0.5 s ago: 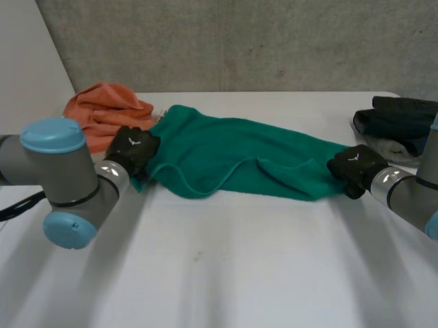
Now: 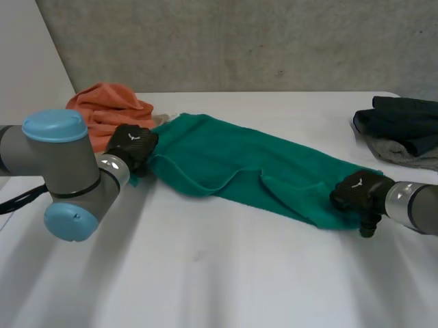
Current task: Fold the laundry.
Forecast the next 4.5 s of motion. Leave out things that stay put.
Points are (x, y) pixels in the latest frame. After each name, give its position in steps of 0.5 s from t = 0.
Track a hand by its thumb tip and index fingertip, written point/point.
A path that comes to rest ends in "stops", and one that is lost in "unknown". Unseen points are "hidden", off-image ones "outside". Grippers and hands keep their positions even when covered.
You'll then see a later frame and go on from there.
green towel: (246, 174) (235, 123) (224, 72) (225, 126) (231, 175) (237, 188) (245, 211) (250, 145) (252, 98) (260, 219)
left robot hand: (146, 164)/(153, 147) outside outside (127, 169)/(134, 152) (126, 165)/(133, 148) (120, 190)/(129, 173) (110, 237)/(123, 220) (111, 115)/(119, 100) (103, 98)/(111, 83) (108, 258)/(123, 247)
right robot hand: (348, 210)/(333, 201) (344, 128)/(331, 119) (340, 46)/(330, 36) (329, 124)/(317, 110) (330, 189)/(316, 178) (357, 205)/(342, 195) (393, 239)/(376, 227) (409, 118)/(397, 105) (428, 105)/(417, 91) (430, 236)/(415, 223)

